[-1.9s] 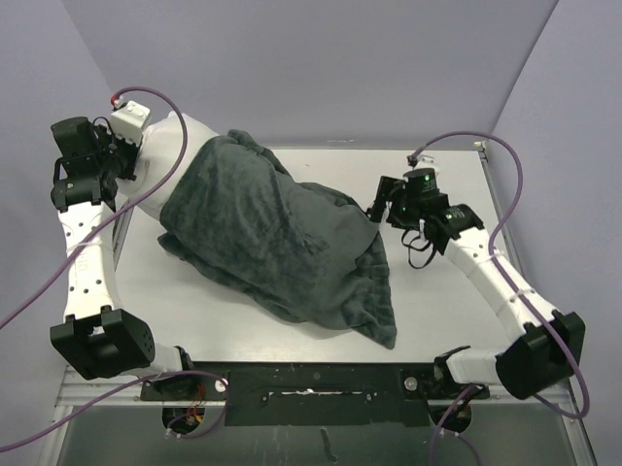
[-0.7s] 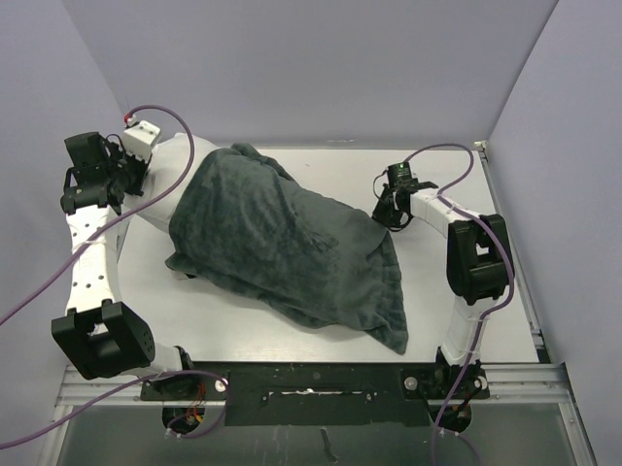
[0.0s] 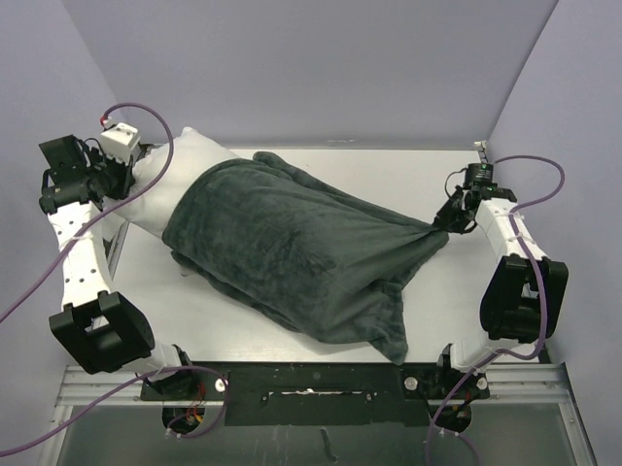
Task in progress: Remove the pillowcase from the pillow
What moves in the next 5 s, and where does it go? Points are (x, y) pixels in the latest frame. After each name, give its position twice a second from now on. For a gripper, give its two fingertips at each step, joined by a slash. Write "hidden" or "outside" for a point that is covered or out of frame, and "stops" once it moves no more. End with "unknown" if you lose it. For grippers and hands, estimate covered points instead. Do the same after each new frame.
white pillow: (248, 226) (245, 227) (246, 230) (247, 231) (246, 229) (242, 223) (237, 224) (227, 217) (219, 211) (214, 212) (214, 212)
dark grey pillowcase: (294, 250) (294, 254) (290, 256) (289, 254) (290, 252) (297, 247) (307, 251) (304, 245) (329, 240) (309, 252) (306, 252)
robot's left gripper: (129, 178)/(131, 179) (121, 180)/(123, 181) (130, 179)/(133, 180) (135, 175)/(137, 176) (135, 175)/(137, 176) (131, 164)/(133, 165) (135, 171)/(137, 172) (106, 152)/(108, 152) (97, 149)/(100, 150) (102, 152)/(105, 152) (93, 144)/(96, 145)
robot's right gripper: (436, 225)/(438, 226) (455, 245)/(457, 247) (402, 223)/(426, 227) (316, 346)/(331, 316) (324, 336)/(332, 322) (371, 321)/(373, 321) (409, 315)/(412, 315) (418, 301)/(421, 301) (442, 272)/(444, 274) (448, 256)/(458, 262) (404, 224)/(433, 228)

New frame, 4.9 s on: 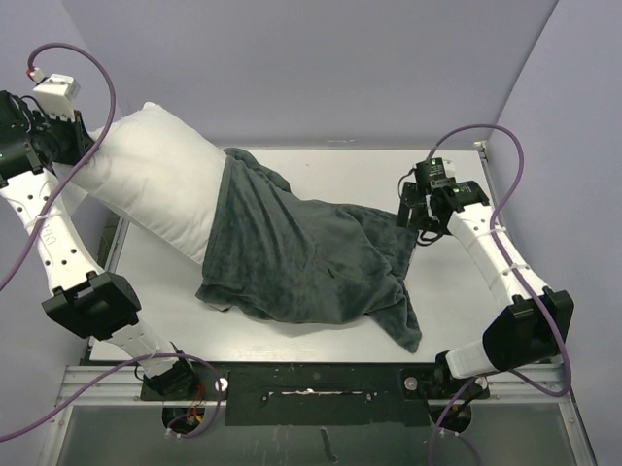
white pillow: (214, 212) (215, 211) (220, 210) (216, 209) (214, 210) (212, 210) (199, 198) (189, 189) (196, 192) (203, 189) (202, 185)
dark grey pillowcase: (306, 252) (306, 253) (307, 253) (305, 253) (303, 253) (302, 254) (323, 256) (343, 259) (345, 266) (349, 265) (358, 262)
robot's left gripper: (93, 144)/(95, 145) (93, 143)/(96, 143) (111, 133)/(113, 134) (101, 135)/(104, 136) (99, 138)/(102, 139) (100, 137)/(103, 138) (102, 137)/(105, 138) (61, 131)/(64, 132) (74, 132)/(77, 133) (102, 127)/(105, 129) (102, 127)/(105, 128)
robot's right gripper: (405, 226)/(434, 230) (387, 234)/(414, 236) (381, 249)/(383, 250) (412, 242)/(413, 243) (357, 234)/(386, 228) (355, 240)/(375, 234) (400, 245)/(402, 245) (457, 258)/(458, 259) (446, 245)/(454, 251) (358, 260)/(382, 249) (319, 311)/(331, 293)

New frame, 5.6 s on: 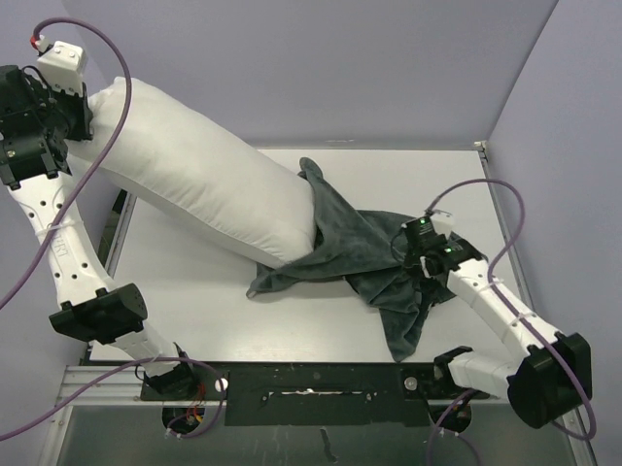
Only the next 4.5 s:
white pillow: (200, 181) (198, 196) (216, 190) (218, 197) (311, 242) (319, 258) (312, 253) (305, 249) stops
dark grey pillowcase: (367, 258) (389, 270) (419, 264) (416, 258) (455, 274) (465, 278) (472, 277) (478, 277) (478, 273) (475, 264)
robot's left gripper: (85, 111)/(89, 112) (87, 106)/(90, 106) (105, 105)/(109, 106) (149, 106)/(152, 108) (238, 139)/(248, 148) (186, 133)/(220, 154) (175, 229)/(208, 235) (189, 249)/(219, 252) (197, 243)/(227, 247) (194, 238)/(224, 241)
robot's right gripper: (410, 270)/(412, 270) (471, 264)/(472, 266) (506, 235)/(507, 237) (449, 190)/(450, 191) (410, 201)/(436, 212) (402, 209)/(441, 214) (426, 244)/(466, 250) (422, 248)/(459, 253) (428, 242)/(463, 248) (411, 231)/(444, 230)

